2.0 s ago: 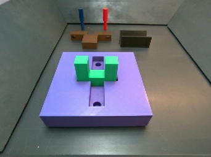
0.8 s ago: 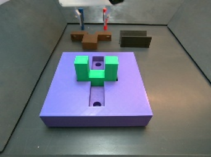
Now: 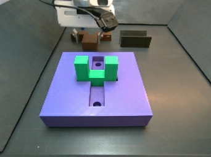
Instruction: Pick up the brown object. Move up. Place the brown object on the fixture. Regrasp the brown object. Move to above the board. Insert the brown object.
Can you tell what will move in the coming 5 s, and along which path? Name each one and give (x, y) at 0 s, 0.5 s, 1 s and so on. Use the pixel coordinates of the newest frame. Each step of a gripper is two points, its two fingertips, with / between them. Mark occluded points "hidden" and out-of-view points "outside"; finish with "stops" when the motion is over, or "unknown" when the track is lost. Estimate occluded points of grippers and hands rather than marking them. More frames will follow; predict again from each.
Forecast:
brown T-shaped block: (91, 39) (91, 39) (88, 39) (88, 38) (88, 38) (88, 38) (89, 30) (100, 21) (111, 18) (123, 18) (132, 18)
gripper: (98, 43)/(78, 42) (98, 45)/(79, 44) (92, 47)/(83, 46) (91, 46)/(83, 45) (91, 46)/(83, 46) (92, 46)/(83, 45) (91, 35)/(82, 35) (104, 28)/(94, 27) (117, 22)/(106, 23) (128, 21)/(118, 21) (138, 18)/(127, 19)

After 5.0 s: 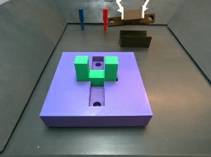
brown T-shaped block: (132, 18) (135, 25) (138, 32) (136, 33) stops
gripper: (138, 18)/(127, 19) (141, 23)/(131, 23) (146, 31)/(136, 32) (141, 33)/(131, 33) (151, 27)/(128, 28) (155, 17)/(132, 20) (155, 14)/(132, 16) (156, 13)/(132, 14) (155, 13)/(131, 14) (153, 22)/(131, 23) (151, 24)/(129, 26)

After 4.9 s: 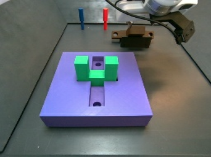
brown T-shaped block: (134, 33) (134, 33) (134, 33) (134, 33) (134, 33) (135, 33) (135, 33) (136, 33) (136, 32) (136, 29) hidden
gripper: (151, 24)/(130, 26) (148, 28)/(127, 30) (146, 30)/(125, 32) (146, 30)/(126, 32) (147, 32)/(126, 33) (147, 33)/(126, 34) (141, 33)/(132, 33) (143, 33)/(133, 34) (141, 33)/(132, 34) (145, 18)/(135, 19) outside

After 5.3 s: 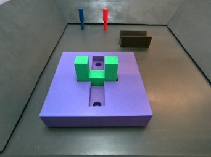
brown T-shaped block: hidden hidden hidden (114, 0) (113, 0) (109, 4) (107, 15) (106, 27) (104, 35) (101, 44) (99, 50)
gripper: outside outside outside outside outside outside outside (106, 9)/(99, 3) (105, 18)/(102, 12) (99, 26)/(98, 18) (95, 35)/(95, 27)

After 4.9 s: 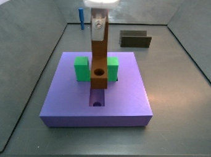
brown T-shaped block: (100, 51) (99, 49) (99, 48) (99, 53) (98, 53) (95, 54) (92, 60) (95, 63) (103, 65) (101, 67) (97, 72)
gripper: (97, 34)/(97, 26) (94, 35)/(94, 26) (94, 30)/(94, 22) (94, 36)/(94, 28) (90, 35)/(90, 27) (88, 37)/(89, 29) (86, 45)/(87, 37) (90, 48)/(91, 40) (100, 50)/(100, 42) (97, 54)/(97, 45) (94, 58)/(94, 50)

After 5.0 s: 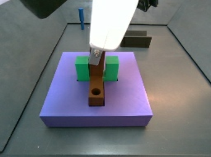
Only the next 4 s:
brown T-shaped block: (97, 72) (100, 71) (99, 71) (99, 71) (98, 71) (98, 70) (99, 70) (99, 72) (97, 77)
gripper: (94, 58)/(94, 50) (97, 58)/(97, 49) (97, 59)/(97, 50) (94, 58)/(94, 50) (95, 57)/(95, 49) (96, 56)/(97, 48) (97, 57)/(97, 49) (94, 59)/(95, 51) (94, 64)/(94, 56)

